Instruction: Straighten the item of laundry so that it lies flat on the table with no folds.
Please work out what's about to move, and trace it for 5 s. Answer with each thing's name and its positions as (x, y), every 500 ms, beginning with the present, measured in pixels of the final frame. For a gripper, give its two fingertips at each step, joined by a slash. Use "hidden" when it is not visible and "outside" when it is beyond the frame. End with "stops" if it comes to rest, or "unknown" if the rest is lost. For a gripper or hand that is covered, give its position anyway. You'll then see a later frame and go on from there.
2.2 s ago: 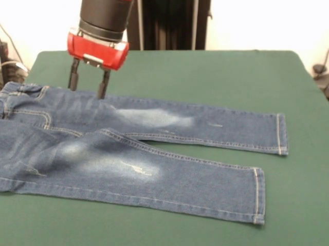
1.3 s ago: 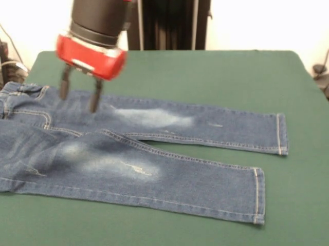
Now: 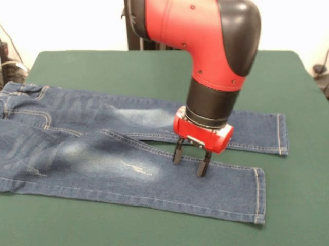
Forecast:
gripper: (199, 174)/(181, 164) (209, 175)/(192, 164) (205, 176)/(188, 165) (189, 190)/(172, 178) (177, 210)/(160, 198) (184, 198)/(170, 187) (216, 171)/(201, 161) (218, 171)/(203, 161) (220, 154)/(204, 145) (200, 154)/(181, 143) (180, 209)/(159, 197)

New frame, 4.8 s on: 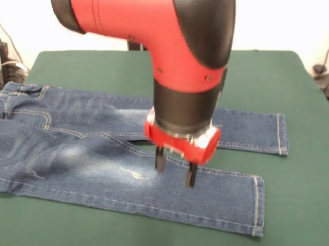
gripper: (188, 181)/(167, 170) (175, 222)/(155, 210) (173, 200)/(154, 188) (179, 180)/(164, 171) (177, 178)/(177, 178) (174, 189)/(174, 189) (181, 183)/(181, 183) (181, 185)/(181, 185) (180, 193)/(180, 193) (184, 208)/(184, 208) (189, 208)/(189, 208)

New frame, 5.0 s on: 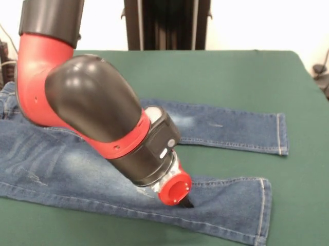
blue jeans: (126, 159) (127, 158) (130, 158) (131, 158) (134, 159) (141, 161) stops
gripper: (188, 208)/(188, 208) (212, 195)/(212, 195) (238, 189)/(238, 189) (245, 192)/(245, 192) (257, 196)/(257, 196) (286, 207)/(286, 207) (300, 211)/(300, 211) (301, 210)/(301, 210) (277, 196)/(277, 196) (257, 170)/(257, 170) (246, 142)/(246, 142)

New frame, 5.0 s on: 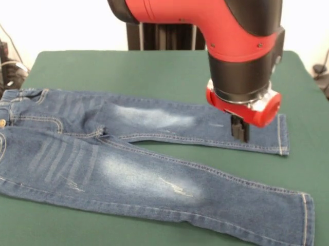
gripper: (245, 142)/(245, 142) (224, 133)/(224, 133) (214, 111)/(214, 111) (187, 132)/(187, 132) (186, 134)/(186, 134) (187, 134)/(187, 134) (188, 132)/(188, 132) (211, 124)/(211, 124) (220, 123)/(220, 123) (221, 127)/(221, 127) (221, 127)/(221, 127)

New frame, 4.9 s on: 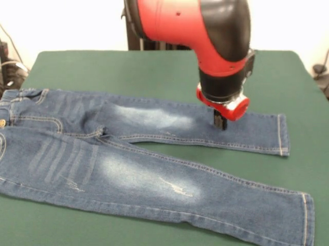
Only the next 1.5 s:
gripper: (221, 127)/(221, 127) (222, 127)/(222, 127) (224, 129)/(224, 129) (234, 132)/(234, 132)

